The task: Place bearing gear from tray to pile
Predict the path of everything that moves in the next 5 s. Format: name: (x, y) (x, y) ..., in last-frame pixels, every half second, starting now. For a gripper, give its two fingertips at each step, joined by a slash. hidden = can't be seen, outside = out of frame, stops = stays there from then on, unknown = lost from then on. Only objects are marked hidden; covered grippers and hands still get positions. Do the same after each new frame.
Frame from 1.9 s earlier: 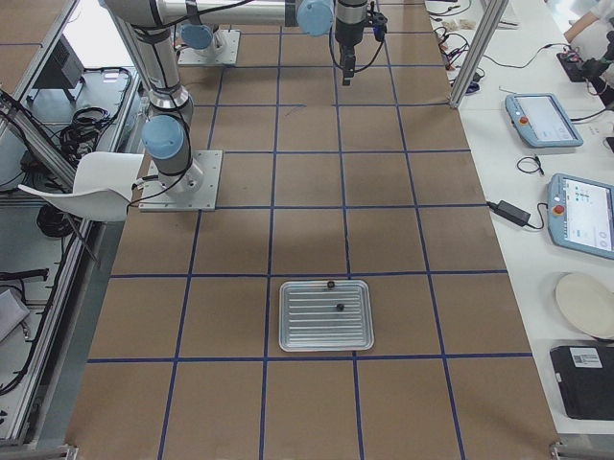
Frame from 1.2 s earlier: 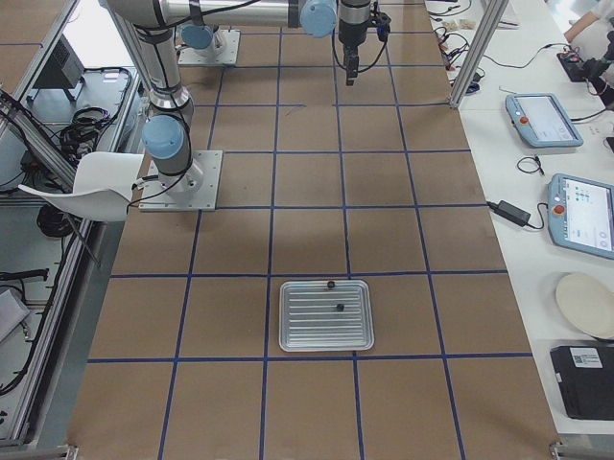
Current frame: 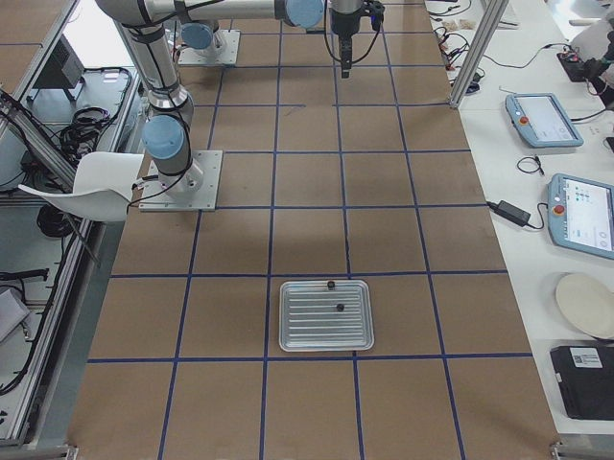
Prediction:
robot's right gripper: (338, 60)/(339, 79) (339, 63)/(339, 82) (350, 92)/(352, 114) (357, 145)/(362, 169) (354, 213)/(363, 241) (341, 265)/(352, 295) (338, 283)/(348, 311) (339, 293)/(348, 318) (338, 295)/(346, 317) (338, 300)/(343, 314) (339, 304)/(341, 312)

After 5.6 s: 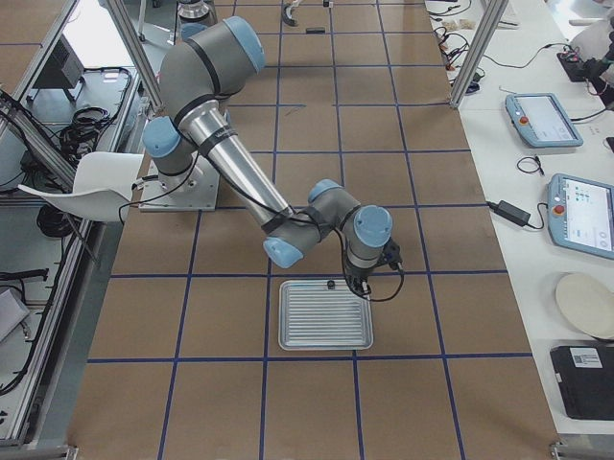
small black bearing gear: (358, 290) (363, 240) (368, 189) (357, 144) (331, 106) (320, 92) (319, 93) (319, 94) hidden hidden hidden
robot's left gripper: outside/(325, 8) outside/(325, 7) outside/(325, 6) outside/(321, 4) outside/(318, 8) outside/(319, 10) (319, 6)/(319, 18) (321, 27)/(320, 40) (321, 61)/(319, 75) (318, 79)/(316, 92) (320, 89)/(319, 100)
robot's right gripper: (350, 284)/(353, 291) (370, 213)/(373, 220) (365, 148)/(368, 153) (341, 102)/(342, 106) (324, 90)/(324, 94) (320, 86)/(320, 92) (337, 83)/(340, 98) (351, 97)/(357, 115) (356, 135)/(369, 155) (346, 188)/(365, 209) (330, 244)/(354, 263)

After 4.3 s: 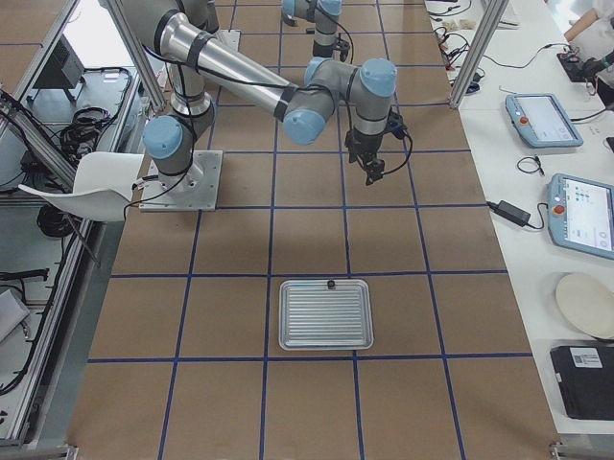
small black bearing gear: hidden hidden (319, 94) (320, 92) (325, 84) (333, 49) (342, 15) (326, 13) (317, 14) (314, 16) (313, 18)
robot's left gripper: (318, 73)/(317, 87) (320, 85)/(318, 96) (320, 91)/(319, 100) (319, 93)/(319, 97) (327, 82)/(326, 86) (346, 41)/(346, 44) (339, 14)/(339, 17) (320, 12)/(321, 14) (314, 16)/(314, 18) (312, 17)/(312, 19) (314, 10)/(315, 17)
robot's right gripper: (353, 161)/(369, 182) (337, 218)/(359, 239) (324, 259)/(350, 276) (323, 274)/(352, 281) (321, 283)/(350, 288) (320, 284)/(347, 289) (321, 284)/(344, 289) (325, 286)/(338, 289) stops

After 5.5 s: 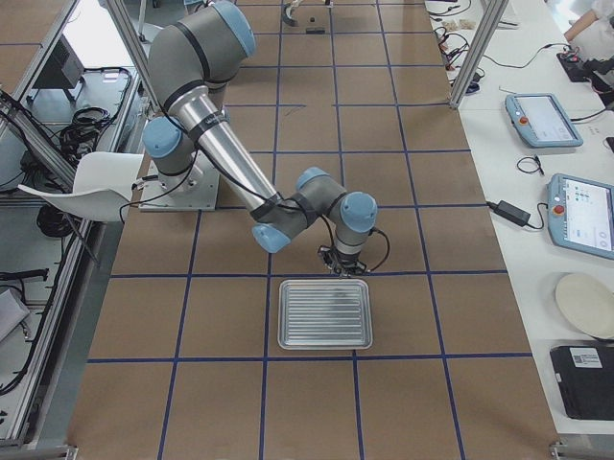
small black bearing gear: (340, 271) (343, 204) (347, 137) (338, 95) (324, 86) (321, 90) (318, 94) stops
robot's left gripper: outside/(325, 6) outside/(335, 4) outside/(335, 5) outside/(335, 6) outside/(336, 8) (337, 6)/(337, 15) (340, 21)/(338, 32) (338, 45)/(337, 57) (330, 72)/(329, 84) (319, 83)/(318, 95) (319, 87)/(318, 97)
robot's right gripper: (333, 272)/(341, 276) (358, 197)/(364, 201) (357, 125)/(360, 129) (332, 87)/(333, 91) (320, 82)/(321, 86) (322, 80)/(322, 89) (339, 72)/(339, 88) (344, 68)/(345, 87) (336, 66)/(336, 84) stops

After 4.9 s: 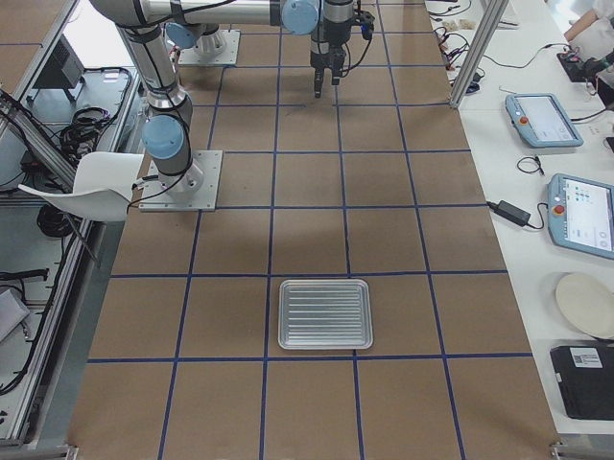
robot's left gripper: (319, 86)/(317, 97) (318, 92)/(318, 95) (320, 89)/(320, 92) (331, 67)/(331, 70) (336, 28)/(336, 31) (321, 11)/(322, 13) (313, 9)/(314, 11) (311, 13)/(311, 14) (311, 13)/(311, 15) (319, 1)/(320, 9) outside/(335, 1)

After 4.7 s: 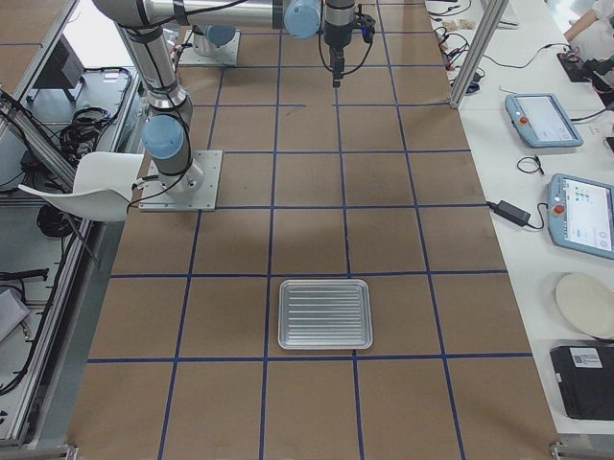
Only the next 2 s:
robot's left gripper: outside/(327, 5) outside/(336, 2) outside/(329, 10) outside/(317, 3) outside

